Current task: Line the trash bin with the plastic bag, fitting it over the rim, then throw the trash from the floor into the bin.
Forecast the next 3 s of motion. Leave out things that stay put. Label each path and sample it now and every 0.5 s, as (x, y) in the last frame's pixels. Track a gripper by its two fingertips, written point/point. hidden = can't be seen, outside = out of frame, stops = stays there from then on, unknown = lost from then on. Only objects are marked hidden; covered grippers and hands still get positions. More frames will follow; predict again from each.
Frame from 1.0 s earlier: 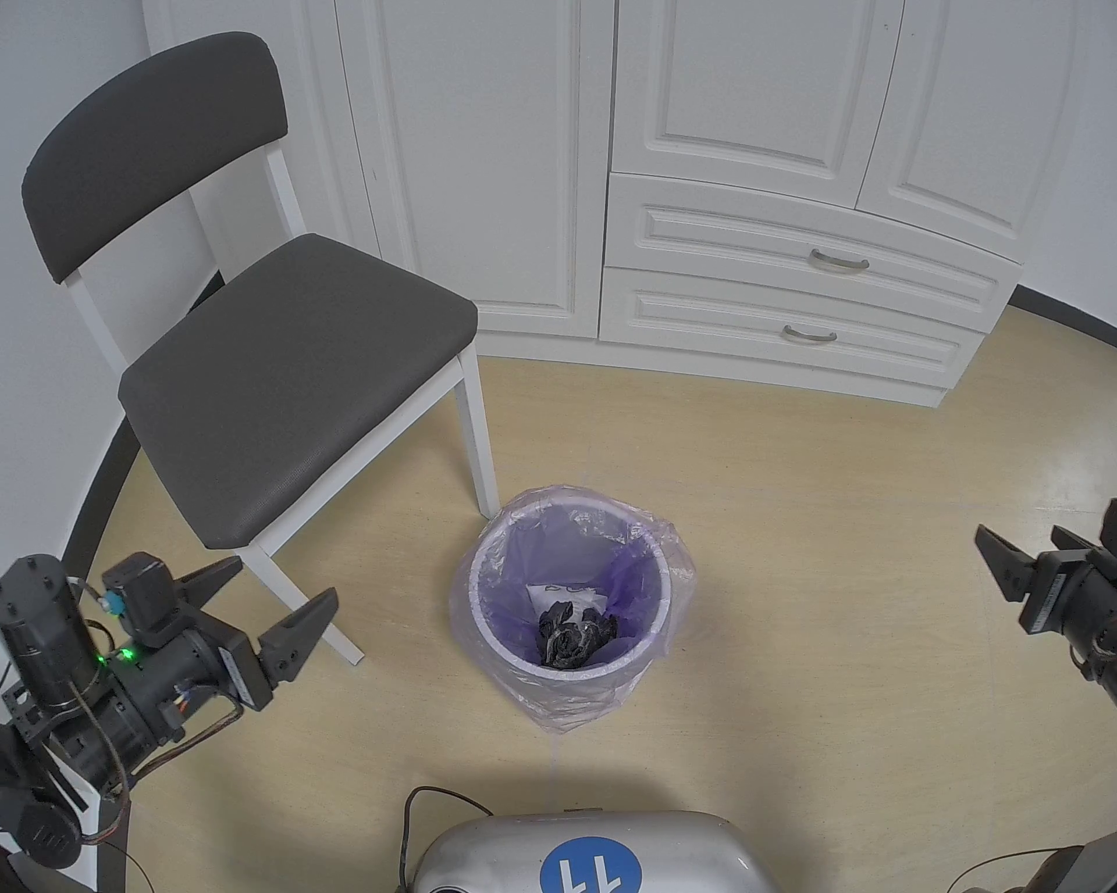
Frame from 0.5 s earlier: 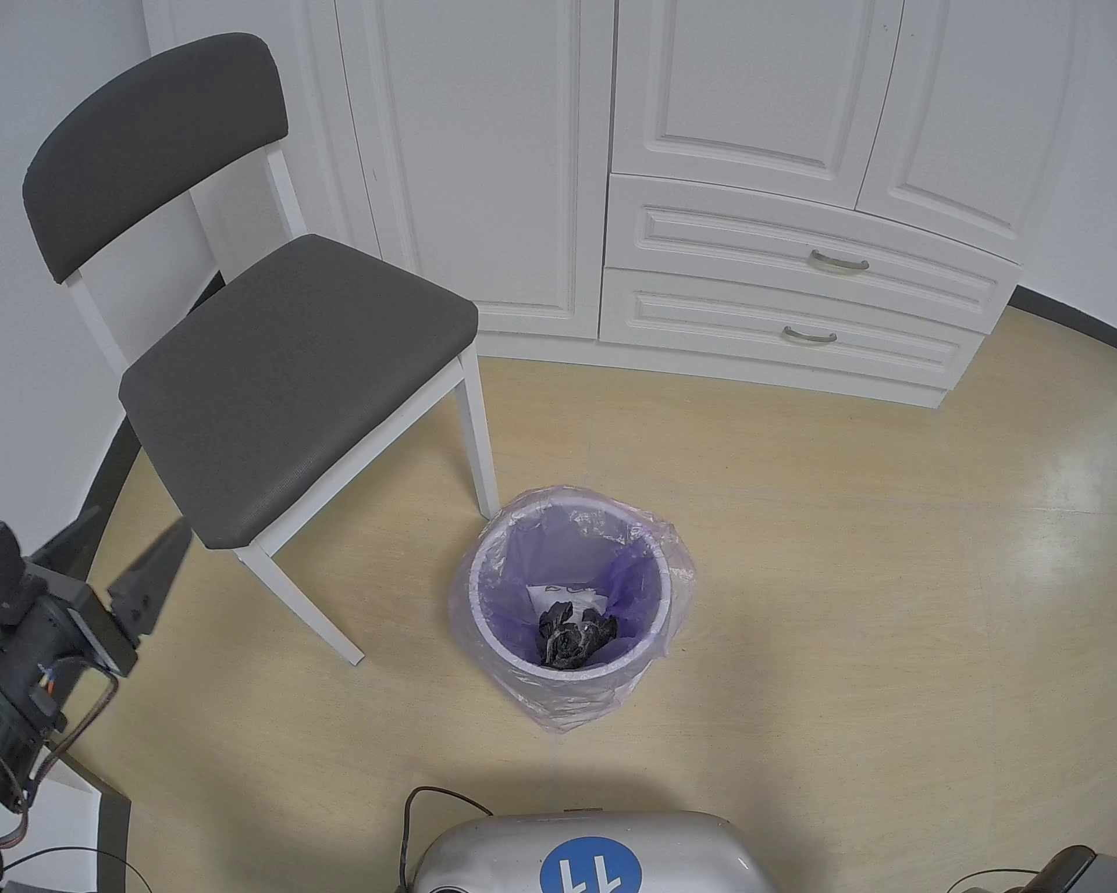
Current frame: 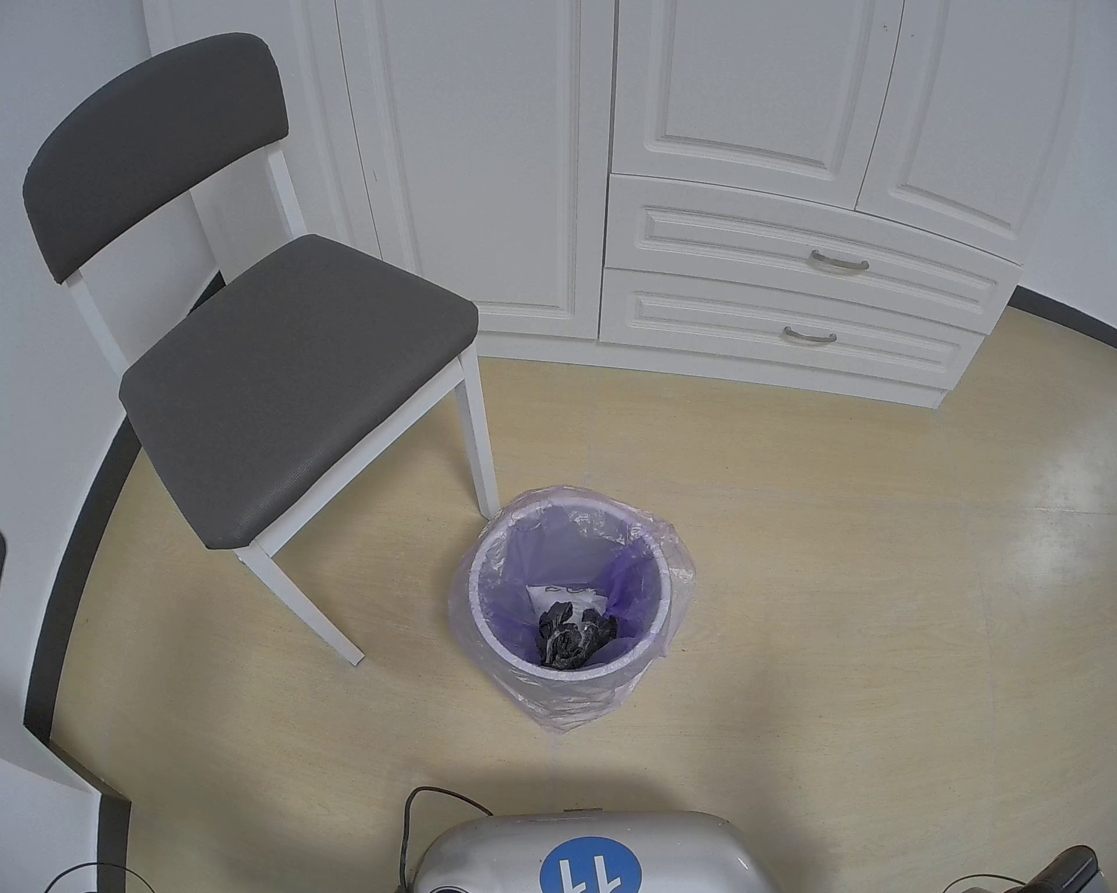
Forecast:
robot's left gripper: outside outside outside/(16, 715) (27, 743)/(96, 763) (44, 747)/(122, 784) stops
robot's right gripper: outside outside (1097, 705)/outside (1061, 738)/outside (1054, 746)/(1113, 705) (1034, 767)/(1096, 721) (1038, 762)/(1099, 720)

